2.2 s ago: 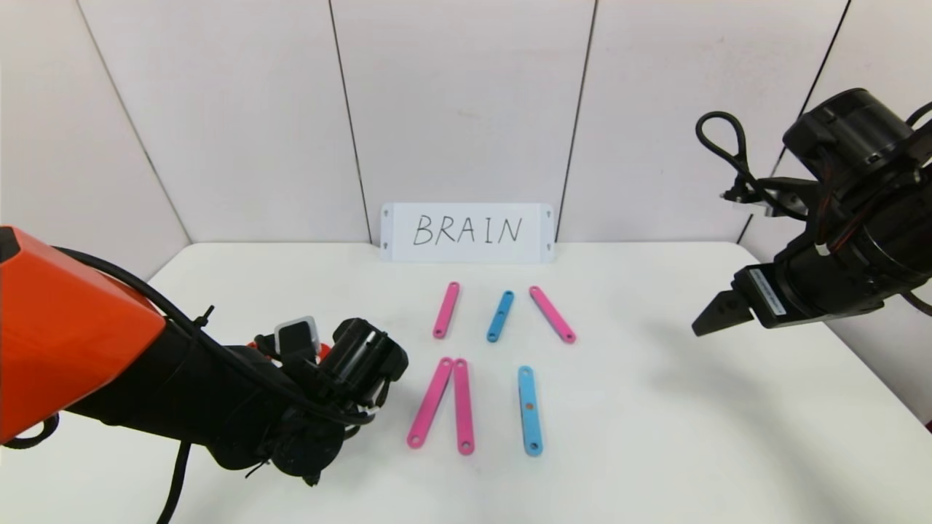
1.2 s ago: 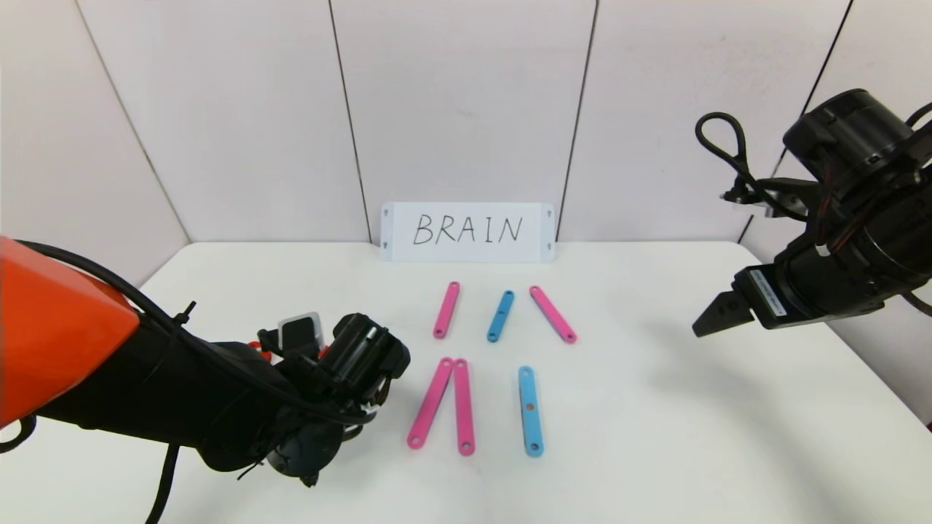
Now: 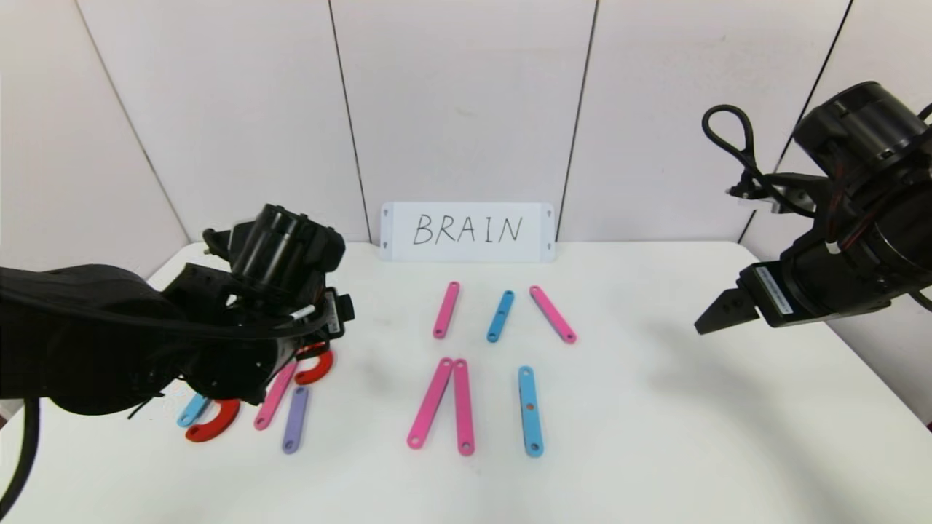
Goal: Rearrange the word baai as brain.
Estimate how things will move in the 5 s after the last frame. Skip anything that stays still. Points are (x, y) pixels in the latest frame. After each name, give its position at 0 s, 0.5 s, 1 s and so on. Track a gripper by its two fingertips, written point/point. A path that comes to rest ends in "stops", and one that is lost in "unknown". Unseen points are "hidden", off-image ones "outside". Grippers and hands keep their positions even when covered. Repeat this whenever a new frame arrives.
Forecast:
robot's left gripper: (264, 327)/(342, 309) (230, 285)/(319, 273) (212, 255)/(303, 254) (208, 262)/(297, 262) (212, 259)/(298, 258) (212, 261)/(298, 260) stops
robot's right gripper: (702, 324)/(781, 312) (705, 317)/(784, 306) (676, 297)/(752, 287) (581, 258)/(650, 250) (551, 289)/(617, 279) (546, 290)/(608, 283) (555, 303)/(611, 289) (552, 312)/(604, 298) (536, 306)/(585, 292) (534, 320)/(582, 305) (539, 324)/(587, 308)

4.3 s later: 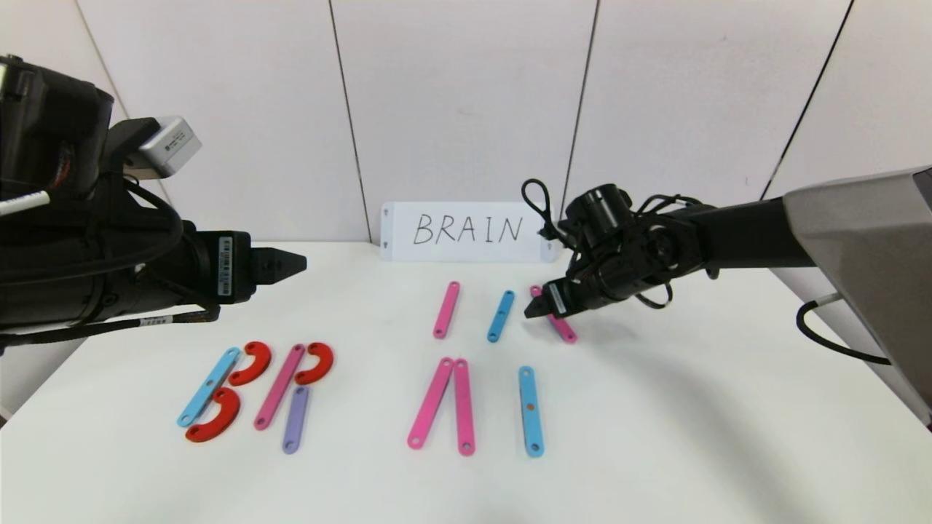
pink stick: (552, 314) (552, 314) (552, 314) (552, 314) (553, 314) (560, 317) (593, 318) (618, 346) (610, 374) (600, 383) (591, 392)
robot's right gripper: (532, 314)/(581, 299) (538, 324)/(586, 308) (538, 325)/(586, 309) (537, 328)/(583, 312) (551, 325)/(569, 318) (564, 325)/(572, 323) (596, 320)/(605, 318) (616, 355)/(628, 354) (606, 386)/(618, 386) (589, 392)/(600, 391) (585, 398)/(596, 398)

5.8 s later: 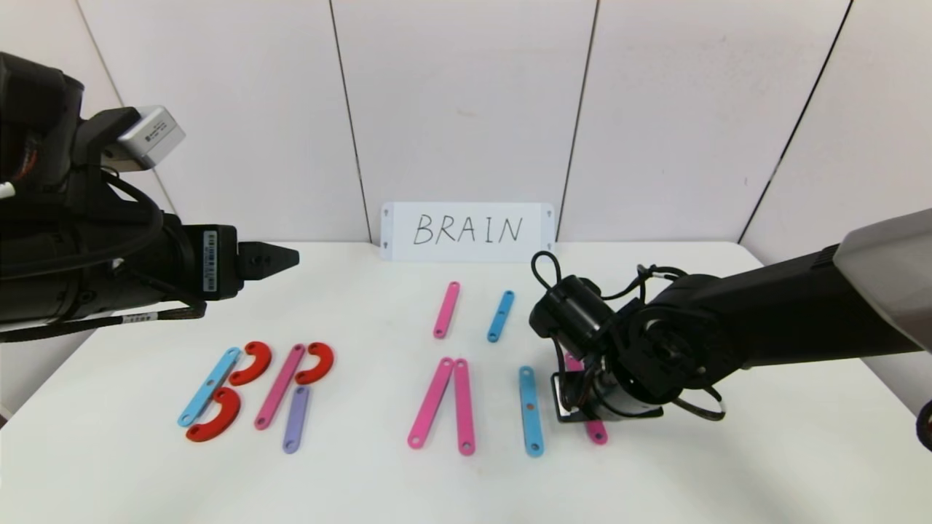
robot's right gripper: (581, 405)/(593, 404) (564, 407)/(613, 403) (547, 371)/(617, 369) (513, 278)/(576, 278) (488, 289)/(544, 285) (486, 301)/(542, 296) (486, 308)/(540, 303) (481, 313)/(535, 308) stops

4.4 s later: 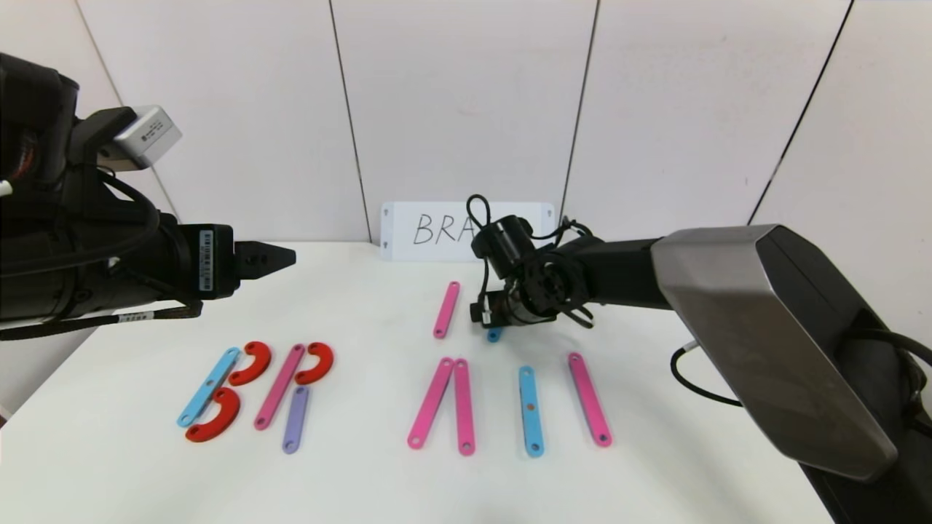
blue stick: (499, 316) (499, 316) (500, 316) (502, 317) (503, 317) (514, 314) (535, 299) (576, 289) (611, 311) (619, 345) (628, 379)
robot's right gripper: (480, 316)/(534, 311) (480, 315)/(535, 310) (480, 314)/(534, 310) (481, 315)/(534, 310) (499, 313)/(519, 312) (508, 313)/(516, 312) (533, 292)/(540, 291) (573, 277)/(581, 275) (623, 309)/(633, 307) (647, 379)/(657, 376) (609, 388)/(618, 385)

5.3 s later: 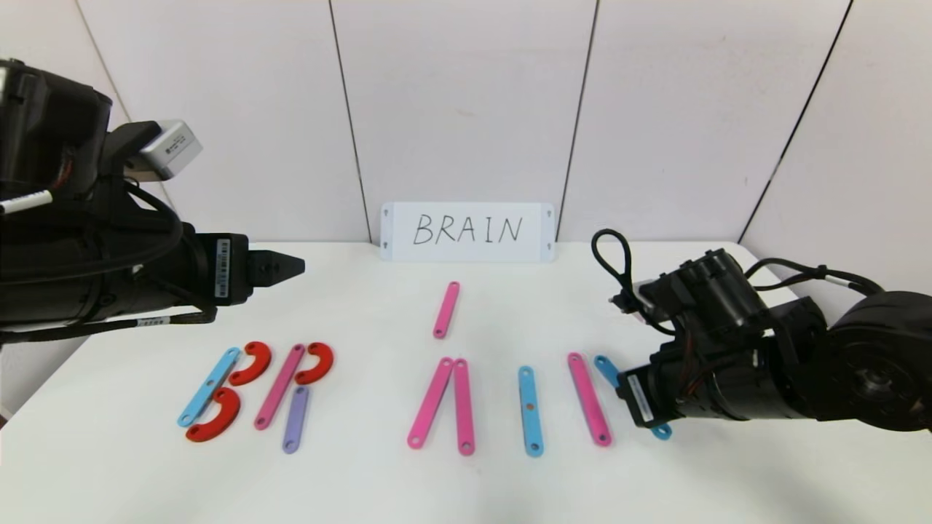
robot's left gripper: (212, 268)/(296, 268) (216, 271)/(299, 271) (218, 273)/(301, 274) (222, 275)/(304, 277) (222, 276)/(304, 278) stops
robot's right gripper: (626, 389)/(635, 386) (632, 400)/(641, 397) (632, 396)/(639, 393) (637, 408)/(644, 404) (631, 399)/(637, 395) (621, 386)/(627, 382) (620, 388)/(626, 384) (616, 388)/(622, 383) (614, 388)/(624, 381) (613, 387)/(653, 363) (613, 379)/(660, 351)

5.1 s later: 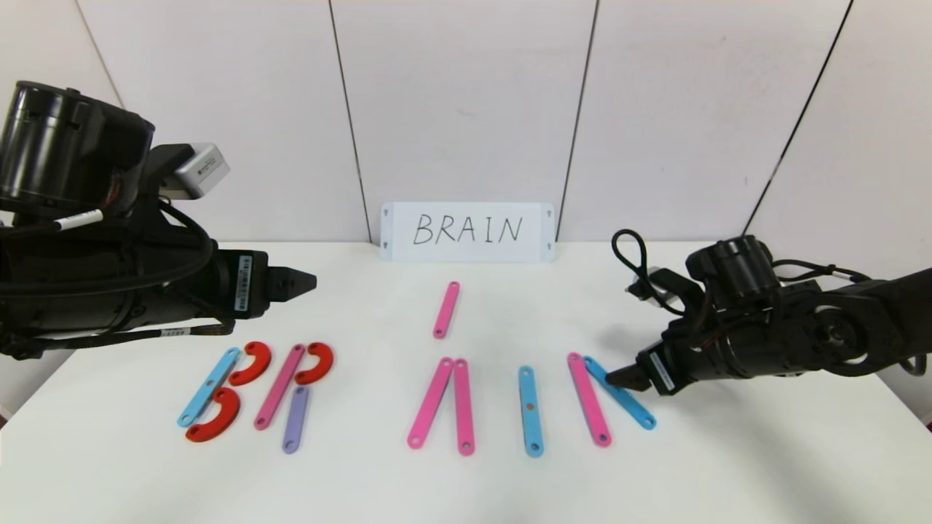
robot's left gripper: (226, 280)/(308, 283) (225, 278)/(307, 281) (216, 272)/(300, 274) (209, 268)/(294, 271) (194, 265)/(280, 269) stops
robot's right gripper: (613, 376)/(660, 349) (565, 309)/(616, 285) (501, 285)/(560, 281) (462, 289)/(522, 286) (429, 308)/(489, 301) (426, 325)/(484, 316) (427, 324)/(484, 316) (434, 317)/(488, 310) (452, 305)/(505, 300) (452, 296)/(507, 292) (444, 305)/(498, 299)

